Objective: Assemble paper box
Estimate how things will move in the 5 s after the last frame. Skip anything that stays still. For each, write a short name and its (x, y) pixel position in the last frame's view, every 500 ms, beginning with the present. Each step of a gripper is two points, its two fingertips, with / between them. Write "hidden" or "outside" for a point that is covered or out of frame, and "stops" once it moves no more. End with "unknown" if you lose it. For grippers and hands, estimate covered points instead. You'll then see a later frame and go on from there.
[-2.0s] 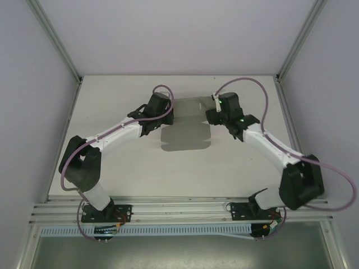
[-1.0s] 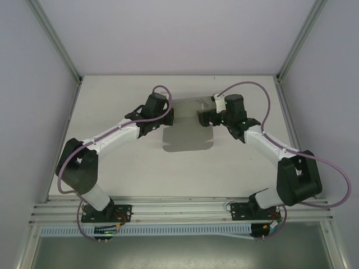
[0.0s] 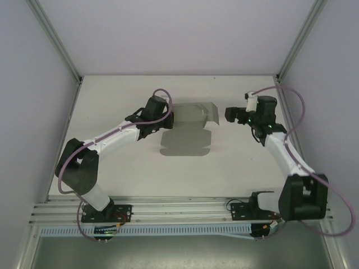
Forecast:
gray paper box: (187, 126) (183, 129) (179, 128) (182, 130) (184, 129) (185, 126) (187, 123) (188, 120) (195, 118) stops
robot's left gripper: (171, 115)/(172, 115) (171, 114)/(172, 114) (167, 112)/(168, 112) (171, 114)/(171, 114) (171, 113)/(172, 114) (171, 112)/(172, 112) (170, 111)/(171, 111) (171, 112)/(171, 112) (176, 113)/(177, 113) stops
robot's right gripper: (228, 109)/(247, 108) (203, 119)/(216, 113) (196, 118)/(209, 111) (205, 120)/(214, 114) (198, 126)/(205, 119) (195, 119)/(205, 113) (192, 115)/(202, 110) (200, 107)/(202, 106) (209, 106)/(210, 106) (210, 103)/(211, 103) (209, 106)/(216, 105)

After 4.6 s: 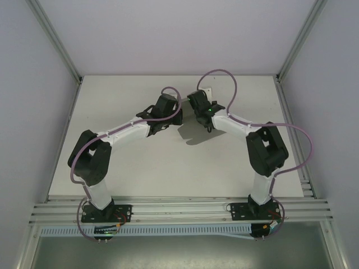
gray paper box: (197, 118) (196, 120) (195, 121) (194, 122) (195, 122) (195, 120) (197, 119) (197, 119) (195, 120) (196, 120) (189, 118)
robot's right gripper: (209, 104)/(210, 104) (208, 107)/(216, 104) (205, 109)/(215, 105) (202, 107)/(210, 103) (201, 109)/(208, 105) (203, 106)/(206, 105) (208, 102)/(209, 102) (210, 104)/(211, 104) (198, 107)/(214, 99) (206, 105)/(213, 103) (206, 105)/(207, 105)

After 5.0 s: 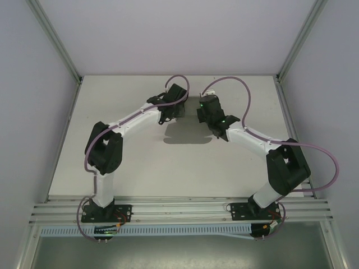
gray paper box: (189, 118) (186, 120) (195, 120) (203, 135) (200, 146) (197, 142) (197, 140) (195, 136) (189, 134) stops
robot's left gripper: (175, 107)/(176, 107) (172, 108)/(174, 108) (169, 109)/(187, 109) (157, 109)/(174, 110) (143, 121)/(160, 118) (138, 129)/(155, 124) (141, 130)/(157, 125) (145, 129)/(162, 126) (148, 126)/(164, 126) (154, 126)/(168, 133) (164, 119)/(173, 128)
robot's right gripper: (206, 105)/(207, 105) (203, 108)/(204, 107) (212, 107)/(213, 107) (204, 124)/(205, 123) (188, 130)/(188, 130) (188, 134)/(184, 125) (193, 114)/(208, 97) (206, 136)/(217, 132) (201, 126)/(201, 126) (196, 123)/(195, 120) (208, 130)/(208, 120)

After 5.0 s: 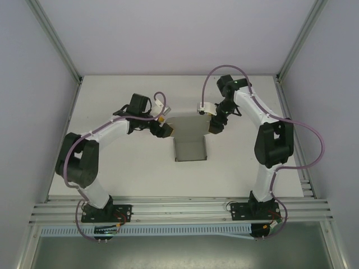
gray paper box: (190, 137) (189, 134) (188, 128) (188, 119) (188, 117) (187, 121) (186, 129) (185, 133) (184, 136) (183, 139) (182, 141)
robot's left gripper: (164, 119)/(173, 128) (168, 121)/(171, 125) (171, 121)/(171, 121) (172, 109)/(172, 109) (176, 108)/(176, 108) (176, 117)/(176, 117) (174, 129)/(181, 129) (156, 130)/(174, 128) (158, 128)/(172, 124) (165, 134)/(172, 131) (169, 134)/(173, 133)
robot's right gripper: (209, 130)/(208, 120) (207, 126)/(207, 122) (207, 121)/(207, 121) (202, 108)/(202, 108) (202, 108)/(202, 108) (202, 117)/(203, 117) (203, 124)/(203, 124) (201, 128)/(201, 128) (196, 133)/(196, 133) (195, 148)/(207, 140) (202, 136)/(219, 134)

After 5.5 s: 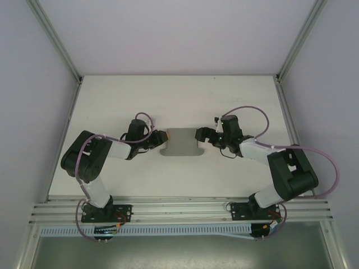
gray paper box: (182, 142) (182, 143) (183, 139) (189, 131) (192, 129) (192, 129) (192, 130) (191, 140) (189, 146) stops
robot's left gripper: (167, 136)/(169, 135) (168, 137)/(169, 137) (165, 137)/(169, 135) (174, 119)/(187, 135) (181, 118)/(188, 137) (181, 122)/(185, 132) (182, 126)/(185, 134) (184, 139)/(185, 146) stops
robot's right gripper: (196, 134)/(209, 137) (189, 133)/(199, 138) (189, 132)/(193, 135) (198, 122)/(200, 127) (200, 122)/(203, 129) (200, 121)/(201, 128) (204, 117)/(208, 133) (224, 113)/(238, 113) (203, 134)/(209, 127) (206, 138)/(211, 134) (205, 133)/(205, 133)

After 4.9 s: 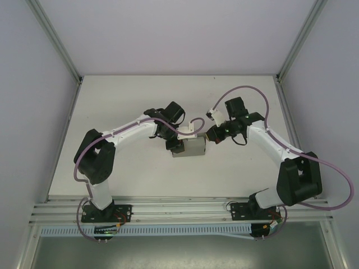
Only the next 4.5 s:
robot's right gripper: (206, 134)/(206, 134) (204, 132)/(204, 132) (203, 130)/(203, 130) (204, 128)/(204, 128) (205, 136)/(205, 136) (207, 138)/(207, 138) (208, 137)/(215, 136) (205, 136)/(212, 135) (207, 134)/(208, 133) (208, 133)/(208, 133)

